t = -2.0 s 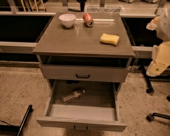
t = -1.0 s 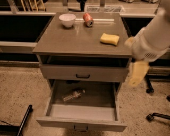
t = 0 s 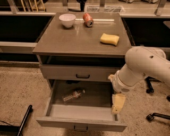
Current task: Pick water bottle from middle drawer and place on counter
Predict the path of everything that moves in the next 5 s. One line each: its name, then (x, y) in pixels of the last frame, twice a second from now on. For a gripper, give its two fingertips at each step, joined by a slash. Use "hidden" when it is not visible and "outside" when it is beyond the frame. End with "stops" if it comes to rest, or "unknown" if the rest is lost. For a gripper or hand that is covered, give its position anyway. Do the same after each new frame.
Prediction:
robot gripper with yellow fingers: (114, 113)/(109, 78) (108, 114)/(103, 81) (102, 114)/(98, 83) (96, 113)/(93, 84) (91, 113)/(88, 86) (89, 112)/(86, 86) (86, 112)/(82, 87) (84, 111)/(79, 87) (82, 109)/(78, 88) (81, 108)/(76, 88) (79, 107)/(75, 89)

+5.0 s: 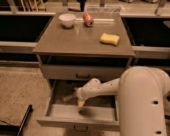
clear plastic water bottle: (74, 96) (74, 96) (74, 96) (74, 97) (74, 97) (74, 97) (74, 96) (74, 97) (75, 97) (75, 99) (76, 100)
robot gripper with yellow fingers: (79, 107)/(75, 89) (78, 107)/(74, 88) (77, 107)/(74, 89) (76, 104)/(74, 91) (76, 104)/(74, 91) (77, 106)/(74, 90) (79, 110)/(75, 87) (78, 108)/(74, 89) (77, 107)/(74, 91) (77, 105)/(75, 93) (76, 103)/(75, 94)

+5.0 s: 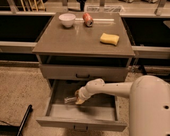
clear plastic water bottle: (76, 100) (77, 100) (78, 97) (79, 92) (78, 88) (74, 81) (67, 68) (61, 53) (56, 41) (60, 35) (65, 33)
robot gripper with yellow fingers: (76, 103)/(75, 94) (78, 104)/(77, 95) (79, 102)/(78, 92) (80, 97)/(79, 87) (79, 94)/(77, 83) (75, 87)/(74, 75) (69, 74)/(67, 61) (63, 59)/(61, 47) (59, 46)/(58, 35) (62, 40)/(62, 30) (66, 38)/(66, 29)

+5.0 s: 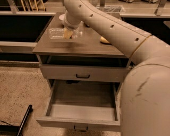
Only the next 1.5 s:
clear plastic water bottle: (65, 33) (68, 36) (70, 38) (70, 40)
robot gripper with yellow fingers: (66, 38)/(66, 29) (69, 40)/(69, 31) (70, 44)/(70, 29) (69, 47)/(70, 27)

